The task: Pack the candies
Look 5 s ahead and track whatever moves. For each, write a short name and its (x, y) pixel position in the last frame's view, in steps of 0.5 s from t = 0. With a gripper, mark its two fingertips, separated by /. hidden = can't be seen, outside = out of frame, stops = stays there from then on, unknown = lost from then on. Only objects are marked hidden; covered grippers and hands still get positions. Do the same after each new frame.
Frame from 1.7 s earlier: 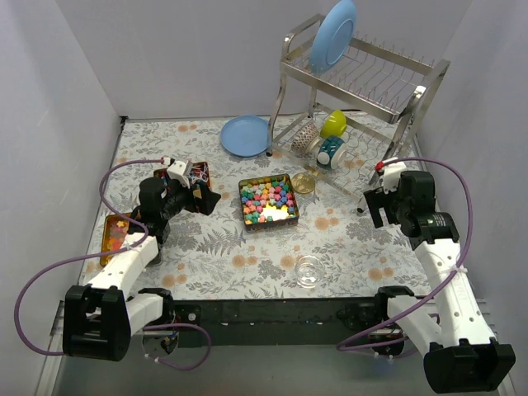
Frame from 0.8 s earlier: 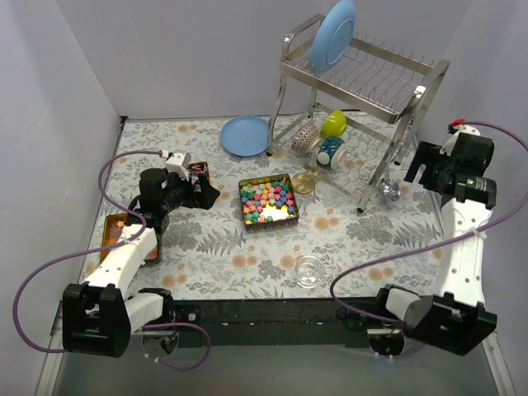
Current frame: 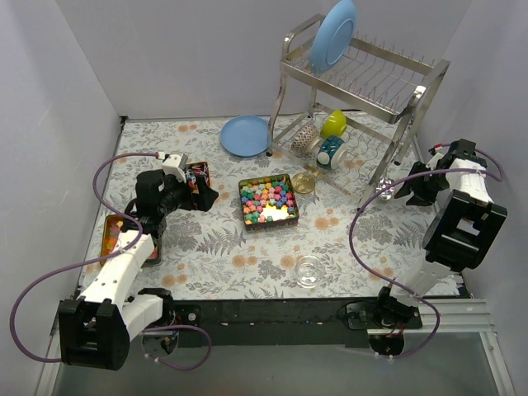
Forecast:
metal scoop: (386, 186) (389, 192) (392, 198) (396, 204) (366, 217) (331, 213) (295, 172) (249, 157) (235, 152) (233, 163) (235, 181)
robot's left gripper: (193, 189)/(218, 193) (195, 194)/(219, 197) (193, 196)/(217, 198) (196, 193)/(219, 196) (208, 205)/(227, 213) (236, 211)/(249, 214) (238, 178)/(255, 182) (215, 165)/(233, 166) (214, 167)/(229, 166) (224, 175)/(225, 174) (225, 193)/(226, 193)
robot's right gripper: (396, 196)/(408, 203) (392, 188)/(402, 194) (398, 198)/(398, 198) (403, 217)/(403, 217) (366, 240)/(366, 240) (348, 236)/(348, 236) (306, 177)/(306, 177) (260, 165)/(260, 165) (243, 166)/(243, 166) (239, 173)/(242, 173) (260, 187)/(267, 168)

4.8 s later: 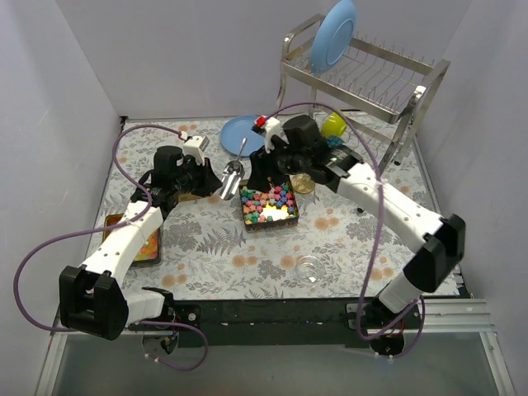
metal scoop: (233, 173) (237, 197) (240, 218) (240, 215) (240, 215) (257, 200) (274, 184) (283, 183) (279, 188) (277, 200) (281, 197)
robot's left gripper: (222, 183)/(223, 183) (227, 217)/(228, 218) (226, 216)/(227, 217) (226, 212)/(227, 213) (227, 212)/(227, 213) (224, 208)/(229, 214) (216, 217)/(233, 218) (225, 226)/(235, 225) (231, 231)/(240, 231) (238, 236)/(239, 236) (241, 240)/(241, 240)
robot's right gripper: (246, 186)/(258, 174) (264, 193)/(262, 171) (261, 203)/(257, 191) (259, 203)/(256, 195) (259, 206)/(257, 198) (260, 205)/(259, 203) (293, 178)/(293, 176) (294, 175)/(293, 172) (294, 176)/(293, 173) (279, 191)/(278, 188) (291, 186)/(290, 184)

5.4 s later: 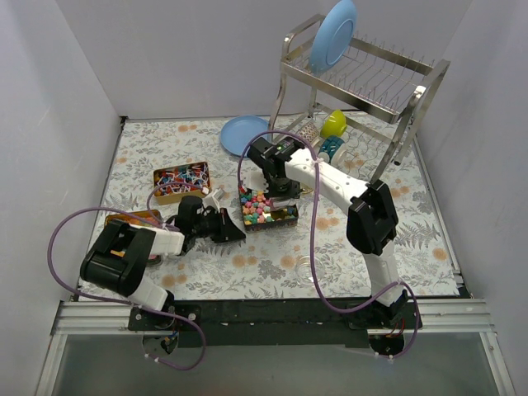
metal scoop: (285, 201) (277, 205) (269, 202) (262, 199) (257, 197) (253, 197) (258, 200) (263, 202) (269, 204) (269, 200) (272, 199)
dark tin of multicolored star candies: (268, 202) (267, 201) (263, 198) (257, 194) (253, 193) (249, 194) (251, 196) (257, 200) (263, 206) stops
small portion of star candies: (257, 198) (254, 199) (248, 196) (242, 193) (238, 192) (235, 193) (236, 195) (241, 197) (248, 199) stops
robot's left gripper: (245, 235)/(246, 235) (248, 232)/(248, 232) (249, 230)/(250, 230) (249, 231)/(250, 231) (238, 219)/(239, 219) (216, 214)/(217, 214) (222, 207)/(223, 207) (234, 218)/(234, 218) (231, 210)/(231, 209) (243, 198)/(244, 197) (250, 199)/(250, 198)
robot's right gripper: (297, 197)/(297, 194) (291, 203)/(292, 200) (286, 206)/(287, 203) (273, 201)/(274, 199) (272, 200)/(273, 198) (268, 204)/(269, 202) (273, 212)/(274, 210) (281, 216)/(282, 214) (289, 217)/(290, 215) (286, 207)/(287, 205) (282, 206)/(283, 203)

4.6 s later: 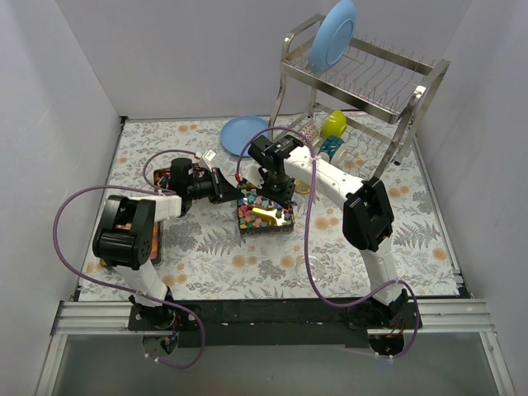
metal scoop: (269, 200) (273, 199) (276, 199) (276, 203) (276, 207) (274, 209) (268, 208) (268, 209) (263, 198) (266, 191) (292, 204)
small portion of star candies: (249, 200) (249, 200) (249, 200) (250, 201) (251, 203) (252, 204) (252, 204) (253, 202) (259, 196) (268, 192) (290, 205)
robot's left gripper: (244, 195)/(245, 195) (250, 199)/(251, 199) (245, 193)/(246, 192) (239, 173)/(239, 173) (240, 177)/(241, 176) (244, 188)/(245, 188) (244, 190)/(245, 189) (240, 189)/(240, 189) (234, 181)/(239, 178) (225, 178)/(231, 175) (219, 189)/(227, 185)
robot's right gripper: (286, 207)/(287, 205) (281, 204)/(282, 202) (291, 202)/(291, 200) (299, 207)/(300, 205) (301, 208)/(302, 206) (289, 207)/(290, 205) (278, 209)/(279, 207) (280, 213)/(281, 211) (278, 207)/(279, 205) (286, 205)/(287, 203) (316, 210)/(316, 207)

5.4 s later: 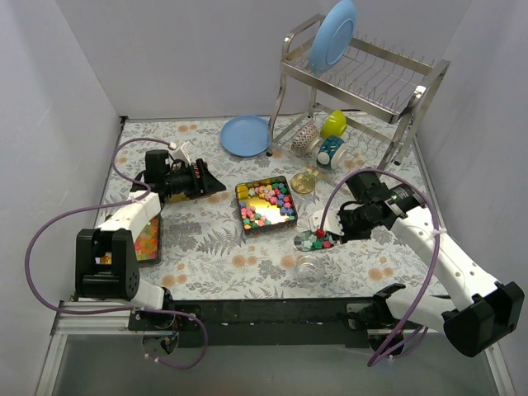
metal scoop: (320, 240) (330, 256) (325, 259) (319, 255) (305, 242) (293, 230) (290, 225) (295, 225) (306, 224) (317, 220) (320, 215)
tin of orange gummy candies: (131, 239) (131, 239) (131, 239) (131, 239) (131, 239) (131, 239) (140, 242) (160, 246) (185, 243) (206, 236) (218, 232)
small portion of star candies: (317, 242) (328, 258) (321, 264) (314, 268) stops
robot's left gripper: (216, 190)/(225, 187) (211, 190)/(220, 187) (205, 190)/(215, 186) (205, 191)/(215, 187) (161, 190)/(178, 185) (158, 224)/(169, 221) (168, 229)/(171, 228) (180, 242)/(181, 242) (215, 254)/(216, 254) (225, 252)/(226, 253) (240, 250)/(240, 251)
robot's right gripper: (344, 237)/(343, 234) (356, 240)/(354, 238) (354, 238)/(352, 236) (353, 229)/(351, 226) (334, 227)/(333, 224) (320, 221)/(320, 217) (320, 219)/(320, 216) (324, 218)/(324, 215) (336, 221)/(336, 218) (349, 217)/(349, 214) (354, 217)/(355, 214)

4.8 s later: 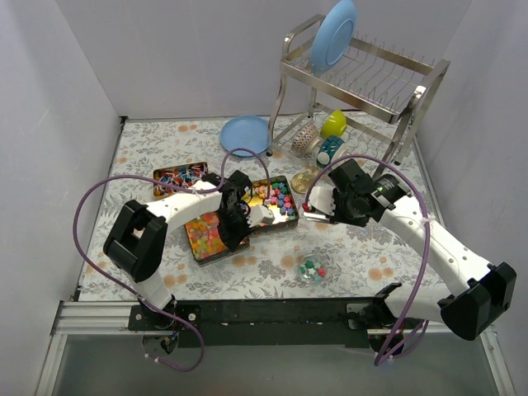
metal scoop: (323, 218) (316, 212) (300, 209) (268, 208) (257, 203) (264, 209) (263, 207) (262, 204) (256, 205) (246, 212) (233, 214)
robot's left gripper: (234, 250)/(235, 251) (236, 246)/(240, 258) (226, 210)/(241, 223) (236, 191)/(246, 189) (241, 198)/(244, 197) (246, 211)/(246, 210) (247, 208)/(247, 208) (246, 206)/(246, 206) (187, 194)/(194, 186) (191, 237)/(192, 236) (201, 267)/(201, 266)
robot's right gripper: (353, 218)/(354, 215) (354, 217)/(354, 214) (329, 204)/(329, 201) (297, 205)/(296, 202) (281, 197)/(281, 194) (289, 212)/(290, 196) (280, 209)/(280, 199) (280, 206)/(280, 203) (272, 176)/(271, 173) (260, 194)/(259, 192) (250, 188)/(248, 187)

